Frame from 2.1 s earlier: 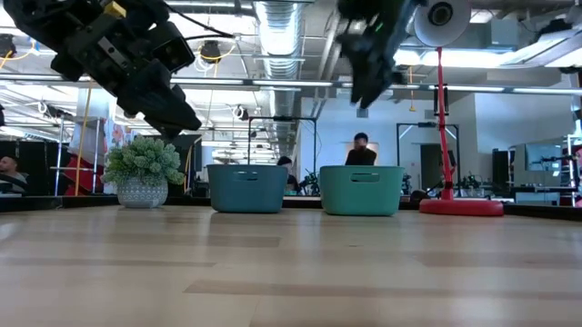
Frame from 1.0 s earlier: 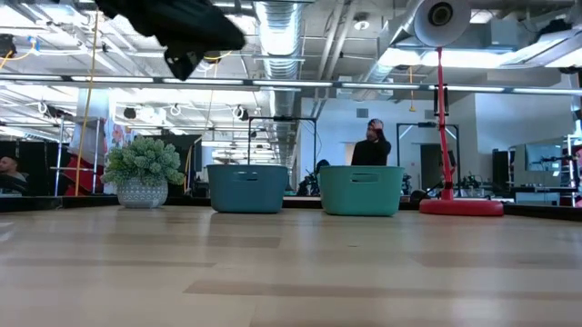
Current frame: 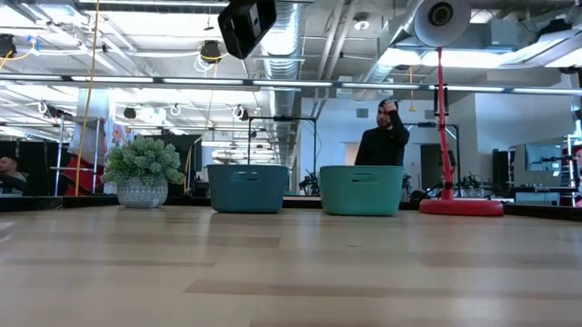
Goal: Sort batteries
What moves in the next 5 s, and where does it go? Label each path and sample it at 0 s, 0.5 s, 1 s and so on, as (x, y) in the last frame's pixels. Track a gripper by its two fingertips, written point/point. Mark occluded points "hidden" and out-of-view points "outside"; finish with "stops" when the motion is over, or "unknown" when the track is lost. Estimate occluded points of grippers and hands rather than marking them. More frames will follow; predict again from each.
black and copper battery: hidden hidden hidden hidden (578, 243) (571, 252) (546, 255) (545, 254) (560, 249) (575, 245) hidden
robot's left gripper: outside outside outside (322, 107)/(323, 105) (317, 112)/(318, 110) (327, 15)/(328, 10) (342, 34)/(343, 22) (369, 18)/outside (413, 58)/(408, 50) (563, 139)/(556, 140) outside

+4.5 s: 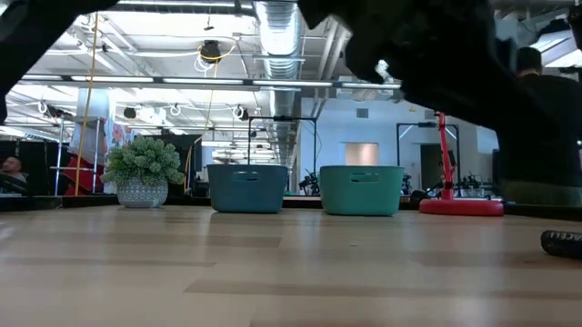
black and copper battery: (575, 245) hidden hidden (575, 246) (570, 243) (526, 163) hidden hidden hidden hidden hidden
robot's left gripper: (563, 139)/(556, 140) outside outside outside outside (530, 197)/(536, 196) (434, 115)/(437, 113) (366, 156)/(369, 155) (355, 185)/(358, 184) (359, 180)/(369, 178) (365, 102)/(375, 95)
robot's right gripper: outside outside outside outside outside outside outside outside outside outside (549, 151)/outside

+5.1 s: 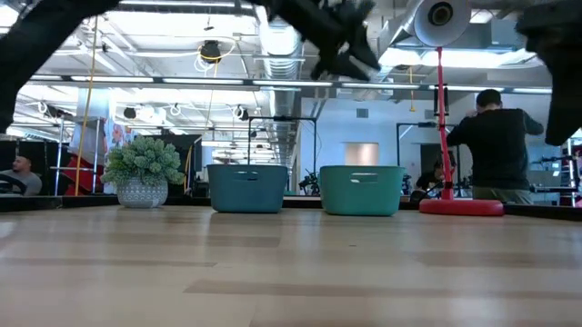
robot's left gripper: (370, 83)/(380, 73) (390, 87)/(408, 71) (358, 45)/(386, 11) (353, 40)/(383, 3) (353, 43)/(382, 7) (355, 44)/(382, 14) (348, 66)/(369, 40) (280, 89)/(282, 64) (197, 115)/(189, 99) (166, 120)/(155, 108) (165, 120)/(155, 110)
robot's right gripper: (552, 145)/outside outside outside outside outside outside outside (541, 157)/(541, 158) (355, 121)/(356, 121) (348, 182)/(350, 182) (347, 192)/(356, 193)

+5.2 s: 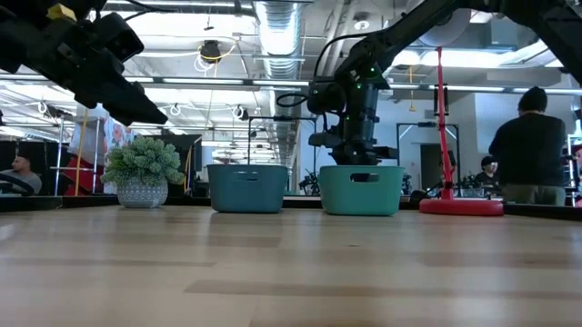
robot's left gripper: (166, 120)/(156, 110) (168, 119)/(160, 110) (186, 94)/(178, 82) (233, 94)/(230, 82) (327, 85)/(330, 70) (353, 77)/(360, 59) (350, 78)/(358, 57) (350, 77)/(358, 57) (350, 78)/(358, 59) (343, 87)/(350, 70) (337, 94)/(343, 81)
robot's right gripper: (347, 192)/(357, 193) (351, 134)/(360, 136) (439, 104)/(447, 111) outside outside outside outside outside outside outside outside

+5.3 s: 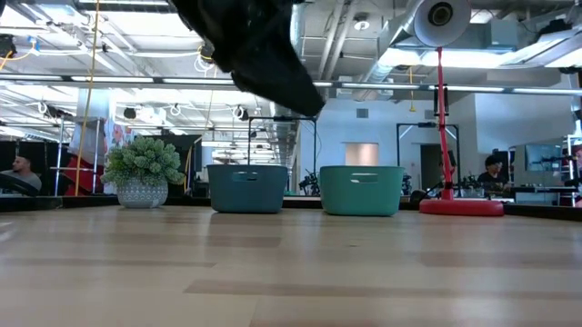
slim silver battery: hidden hidden (448, 146) (334, 117) (260, 133) hidden hidden hidden hidden hidden hidden
robot's left gripper: (318, 115)/(323, 109) (263, 168)/(266, 172) (210, 154)/(211, 152) (176, 161)/(178, 160) (163, 172)/(164, 172) (162, 173)/(163, 174) (166, 169)/(167, 170) (178, 154)/(176, 152) (226, 110)/(227, 103) (330, 84)/(334, 74) (452, 91)/(470, 81)
robot's right gripper: outside outside outside (329, 110)/(332, 113) (255, 143)/(258, 145) (254, 170)/(262, 174) (278, 143)/(288, 147) (363, 91)/(374, 99) (520, 93)/(531, 106) outside outside

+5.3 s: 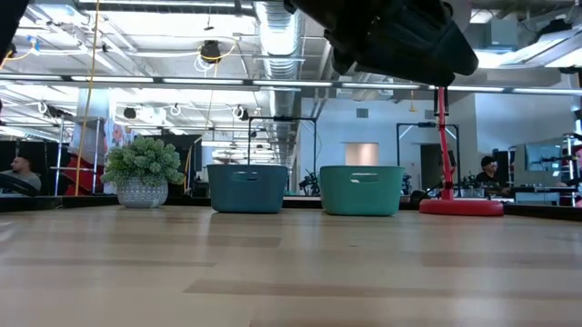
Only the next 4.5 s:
robot's left gripper: (452, 82)/(473, 72) (407, 126)/(419, 125) (393, 117)/(399, 116) (385, 94)/(392, 90) (383, 95)/(391, 92) (322, 162)/(326, 164) (250, 150)/(254, 147) (167, 157)/(167, 155) (153, 150)/(152, 148) (154, 150)/(153, 149)
robot's right gripper: outside outside outside outside outside outside outside (322, 125)/(323, 126) (255, 153)/(256, 153) (266, 188)/(269, 189)

